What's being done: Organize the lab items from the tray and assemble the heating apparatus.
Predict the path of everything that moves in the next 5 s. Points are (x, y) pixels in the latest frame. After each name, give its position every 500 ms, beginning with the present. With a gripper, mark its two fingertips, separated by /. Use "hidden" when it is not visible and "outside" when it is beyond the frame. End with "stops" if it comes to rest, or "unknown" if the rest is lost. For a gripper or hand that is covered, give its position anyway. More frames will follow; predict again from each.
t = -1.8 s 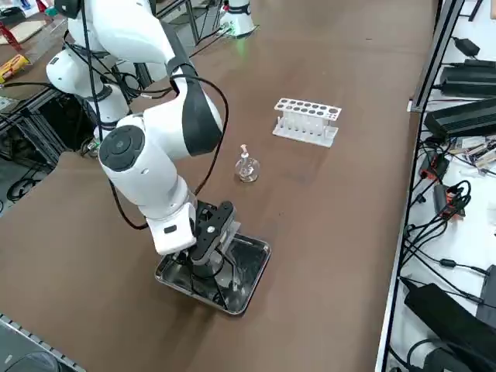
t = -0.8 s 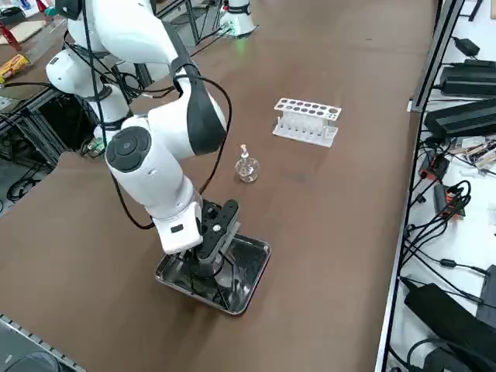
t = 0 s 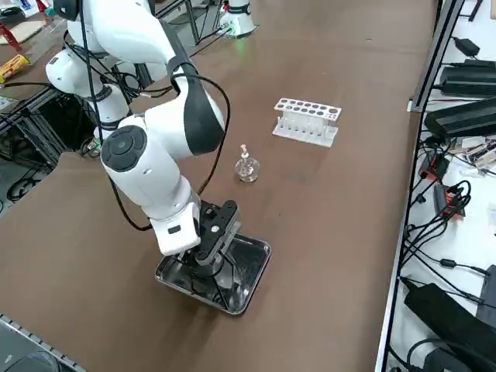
black metal tripod stand: (212, 277) (212, 277) (212, 277) (213, 276) (217, 271) (221, 267) (231, 239) (242, 198) (249, 165) (256, 133) (254, 140)
gripper: (211, 260)/(220, 247) (213, 259)/(220, 248) (214, 258)/(220, 249) (216, 256)/(219, 251) (218, 254)/(220, 252) (224, 248)/(225, 246) (233, 220)/(235, 218) (262, 158)/(263, 156) (275, 112)/(276, 110) (268, 113)/(269, 112) (260, 129)/(261, 128)

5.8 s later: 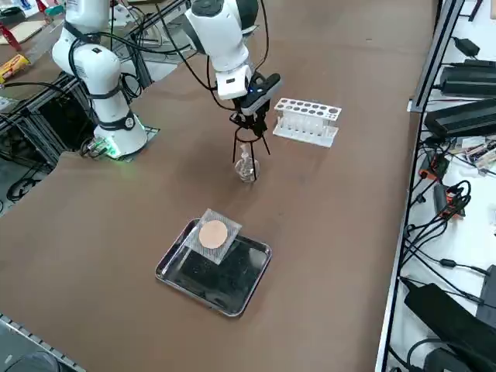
black metal tripod stand: (251, 151) (249, 155) (247, 160) (247, 162) (249, 163) (249, 163) (249, 163) (249, 163) hidden hidden hidden
gripper: (260, 133)/(261, 132) (259, 139)/(260, 138) (255, 144)/(257, 143) (250, 150)/(260, 143) (247, 150)/(268, 133) (250, 139)/(272, 120) (236, 148)/(261, 128) (225, 177)/(250, 155) (210, 201)/(230, 181) (210, 221)/(226, 204) (210, 226)/(231, 213)

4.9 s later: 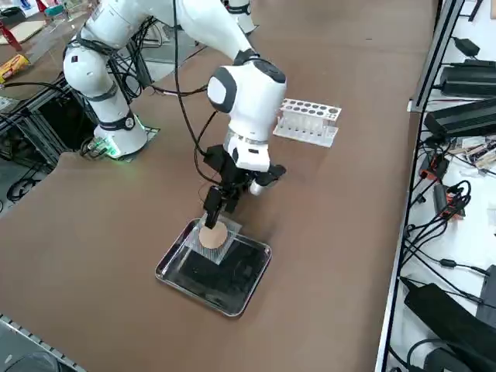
gripper: (209, 226)/(229, 213) (217, 224)/(239, 215) (223, 225)/(244, 218) (227, 217)/(249, 213) (223, 218)/(243, 216) (221, 218)/(239, 216) (220, 218)/(235, 216) (218, 220)/(232, 218) (217, 221)/(229, 220) (216, 222)/(227, 221) (216, 223)/(226, 222)

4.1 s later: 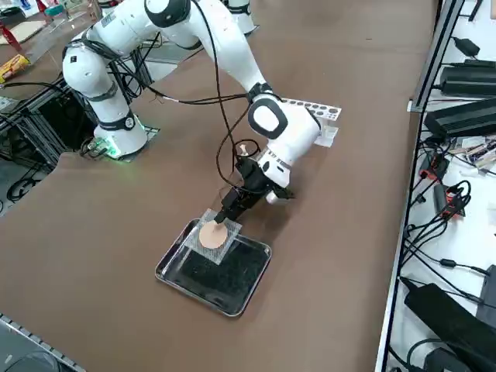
gripper: (217, 221)/(229, 220) (216, 223)/(226, 222) (216, 223)/(226, 222) (217, 224)/(224, 223) (218, 224)/(223, 223) (221, 223)/(221, 223) (227, 221)/(228, 221) (227, 220)/(227, 220) (222, 218)/(222, 218) stops

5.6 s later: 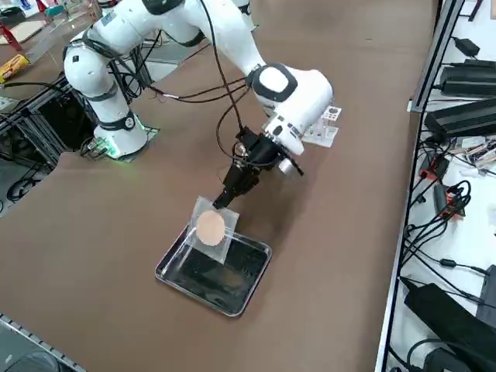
square wire gauze with beige centre: (211, 229) (220, 191) (229, 154) (238, 139) (247, 131) (256, 124) (255, 127) (252, 132) (248, 137) (246, 138) (245, 143)
gripper: (218, 208)/(218, 208) (227, 173)/(227, 173) (235, 130)/(235, 130) (248, 110)/(248, 110) (257, 101)/(257, 102) (261, 103)/(261, 103) (261, 109)/(261, 109) (258, 114)/(258, 114) (253, 120)/(253, 120) (252, 121)/(252, 121) (250, 124)/(250, 125)

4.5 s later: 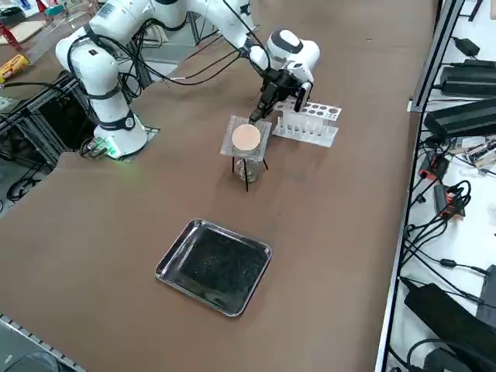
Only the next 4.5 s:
square wire gauze with beige centre: (246, 138) (245, 143) (244, 147) stops
gripper: (252, 121)/(252, 121) (250, 124)/(250, 125) (250, 124)/(250, 126) (251, 121)/(250, 127) (255, 113)/(253, 126) (257, 90)/(256, 107) (252, 69)/(256, 83) (247, 57)/(255, 66) (238, 68)/(251, 71) (235, 84)/(252, 82)

